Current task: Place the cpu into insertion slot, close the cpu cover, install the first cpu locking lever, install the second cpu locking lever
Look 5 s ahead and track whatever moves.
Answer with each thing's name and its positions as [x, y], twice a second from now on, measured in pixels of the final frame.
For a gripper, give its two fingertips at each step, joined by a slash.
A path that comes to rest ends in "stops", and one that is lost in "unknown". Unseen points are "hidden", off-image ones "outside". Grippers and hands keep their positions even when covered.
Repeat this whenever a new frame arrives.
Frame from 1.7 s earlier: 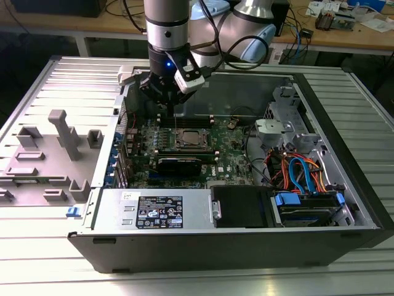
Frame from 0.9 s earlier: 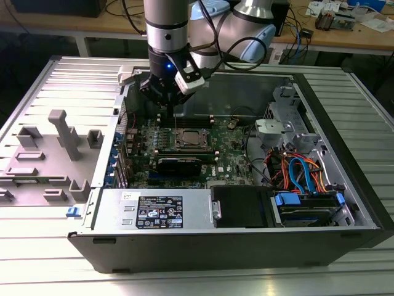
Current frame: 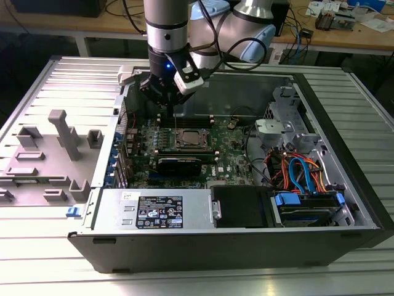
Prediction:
metal cpu locking lever: [175, 121] [175, 121] [176, 121] [177, 121] [179, 122] [181, 122] [184, 122] [186, 123] stops
gripper: [170, 116]/[170, 116] [170, 113]/[170, 113] [172, 113]/[172, 113] [174, 113]/[174, 113] [176, 114]/[176, 114] [176, 114]/[176, 114] [179, 114]/[179, 114] [179, 114]/[179, 114] [179, 114]/[179, 114] [180, 116]/[180, 116] [181, 118]/[181, 118]

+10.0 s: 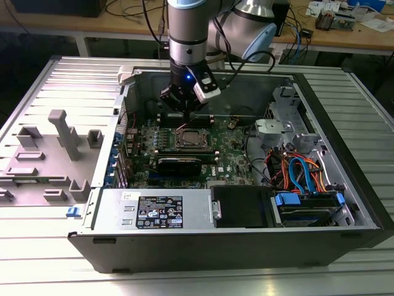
gripper: [186, 121]/[186, 121] [187, 122]/[187, 122] [189, 123]/[189, 123] [191, 123]/[190, 123] [192, 123]/[191, 123] [193, 124]/[192, 124] [194, 125]/[194, 125] [195, 126]/[195, 126] stops

